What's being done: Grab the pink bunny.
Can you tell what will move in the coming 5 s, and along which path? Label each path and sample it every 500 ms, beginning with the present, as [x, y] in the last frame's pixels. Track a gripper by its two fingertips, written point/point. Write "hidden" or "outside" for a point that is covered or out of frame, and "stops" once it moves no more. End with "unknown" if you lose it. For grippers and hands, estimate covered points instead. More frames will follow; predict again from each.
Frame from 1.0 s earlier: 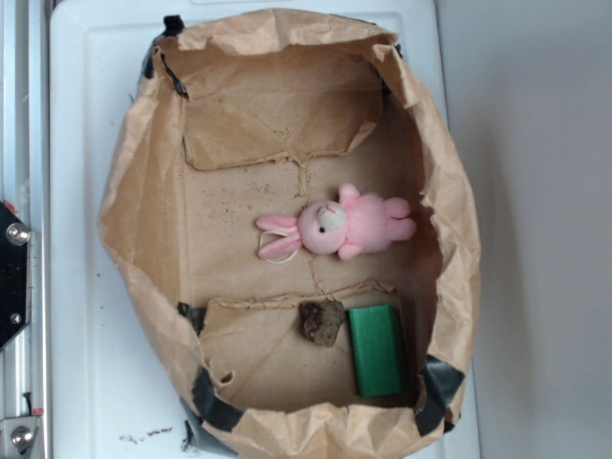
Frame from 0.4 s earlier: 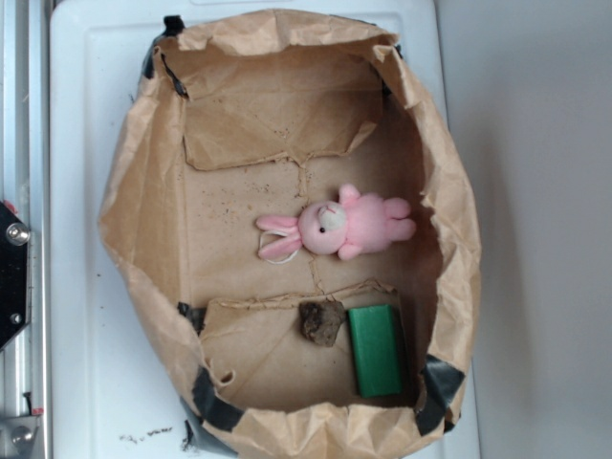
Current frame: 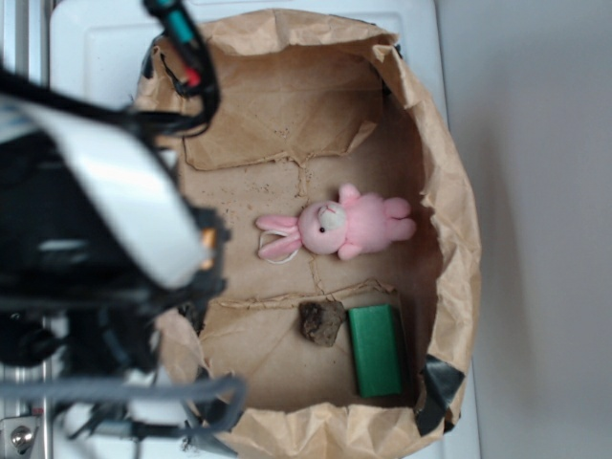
pink plush bunny: [340, 225] [340, 225] [340, 225] [340, 225] [340, 225] [340, 225] [340, 225] [340, 225] [338, 228] [297, 220] [273, 218]
black robot gripper: [100, 330]/[100, 163] [196, 269]/[196, 129] [245, 252]/[245, 121] [273, 264]/[271, 128] [344, 268]/[344, 148] [366, 270]/[366, 164] [370, 273]/[370, 172] [358, 265]/[358, 187] [356, 251]/[356, 205] [317, 243]/[317, 193] [295, 241]/[293, 187]

